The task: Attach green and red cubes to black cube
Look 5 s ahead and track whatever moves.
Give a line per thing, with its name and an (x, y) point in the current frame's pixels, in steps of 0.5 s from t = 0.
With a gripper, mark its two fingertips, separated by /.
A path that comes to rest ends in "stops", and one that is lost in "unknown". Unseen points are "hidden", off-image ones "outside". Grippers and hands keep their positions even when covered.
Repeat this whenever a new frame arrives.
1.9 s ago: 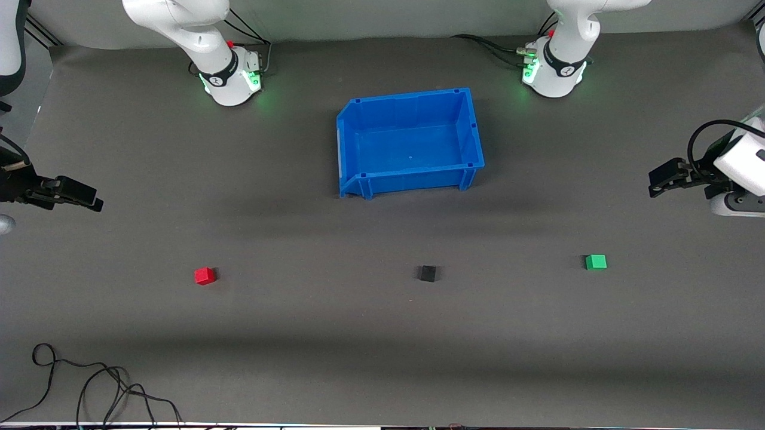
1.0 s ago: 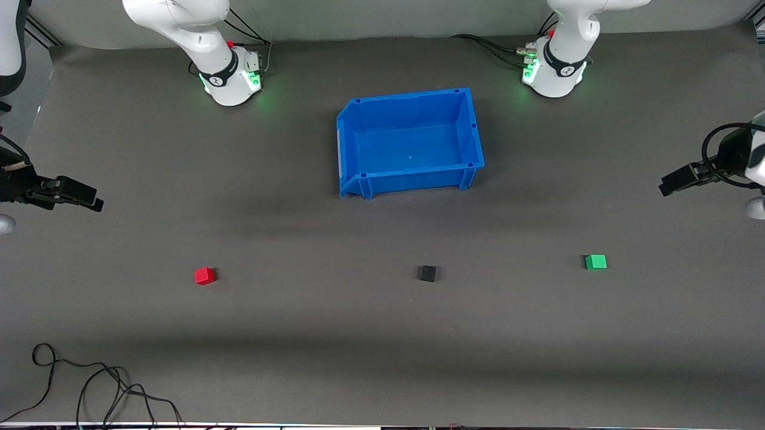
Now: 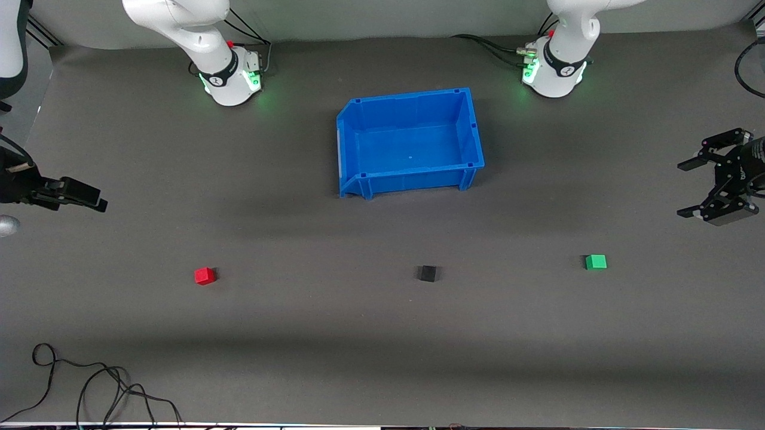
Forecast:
red cube: (204, 276) (204, 276) (204, 276) (204, 276) (204, 276) (204, 276) (204, 276) (204, 276) (207, 277) (224, 280) (242, 283)
green cube: (595, 262) (595, 262) (595, 262) (595, 262) (595, 262) (595, 262) (595, 261) (593, 256) (592, 256) (574, 263) (555, 269)
robot's left gripper: (680, 213)/(680, 170) (672, 223)/(668, 182) (636, 250)/(629, 215) (613, 269)/(607, 236) (602, 272)/(597, 241) (602, 271)/(597, 240) (600, 270)/(595, 242) (596, 263)/(594, 251) (597, 265)/(595, 253) (605, 274)/(602, 261) (578, 278)/(576, 265)
robot's right gripper: (61, 206)/(104, 208) (109, 235)/(146, 237) (160, 253)/(194, 253) (178, 267)/(210, 265) (188, 275)/(219, 273) (185, 279)/(216, 275) (193, 278)/(218, 275) (197, 279)/(218, 277) (202, 279)/(215, 278) (204, 280)/(216, 280) (227, 280)/(237, 285)

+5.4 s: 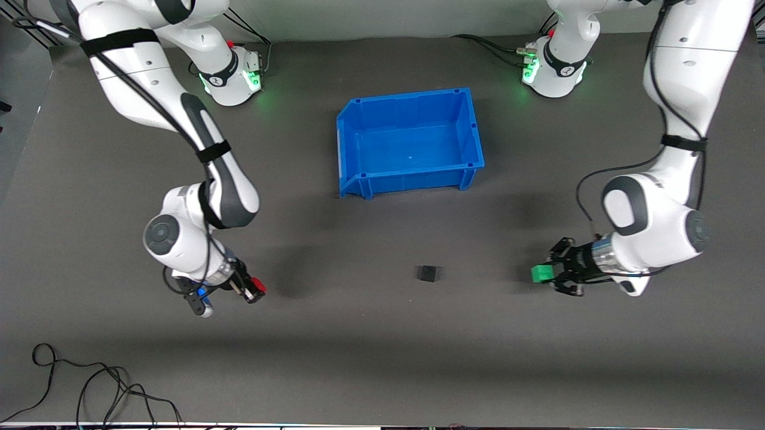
red cube: (256, 285) (305, 289) (354, 290) (361, 288) (366, 286) (372, 282) (379, 277) stops
green cube: (541, 274) (503, 271) (466, 269) (451, 271) (442, 272) (433, 271) (420, 269) (416, 268) (413, 267) stops
black cube: (428, 274) (428, 274) (428, 274) (428, 274) (425, 275) (418, 275) (406, 272) (403, 272) (399, 272) stops
robot's left gripper: (544, 282)/(542, 269) (500, 282)/(498, 269) (467, 277)/(465, 265) (452, 277)/(450, 265) (445, 281)/(443, 269) (435, 280)/(432, 267) (421, 277)/(418, 264) (413, 273)/(411, 261) (410, 274)/(408, 260) (417, 285)/(412, 254) (450, 297)/(446, 265)
robot's right gripper: (255, 285)/(262, 295) (307, 293)/(309, 307) (358, 286)/(357, 300) (367, 283)/(366, 297) (366, 284)/(365, 298) (373, 278)/(373, 292) (380, 273)/(381, 286) (383, 272)/(384, 284) (383, 271)/(384, 284) (383, 272)/(384, 284) (381, 267)/(385, 295)

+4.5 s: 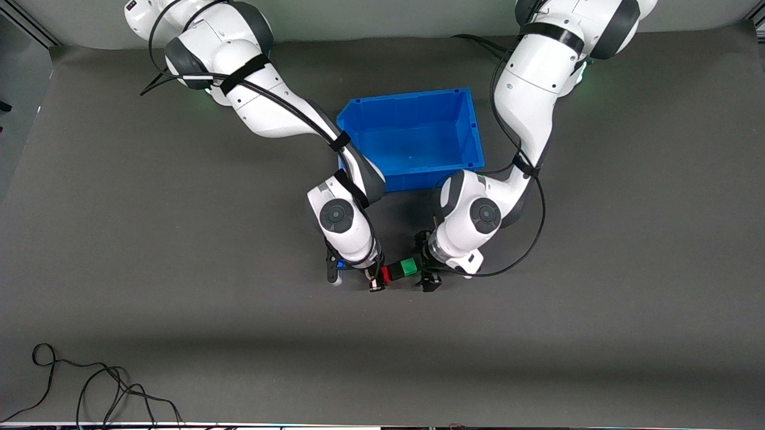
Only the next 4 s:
robot's left gripper: (416, 284)/(411, 254) (447, 296)/(443, 265) (530, 292)/(538, 259) (606, 251)/(632, 225) (639, 226)/(681, 217) (637, 202)/(687, 203) (638, 196)/(689, 200) (644, 194)/(695, 197) (644, 195)/(695, 197)
robot's right gripper: (383, 272)/(384, 284) (381, 267)/(385, 294) (362, 275)/(370, 306) (286, 244)/(304, 278) (153, 204)/(185, 230) (64, 185)/(103, 195) (68, 192)/(106, 199) stops

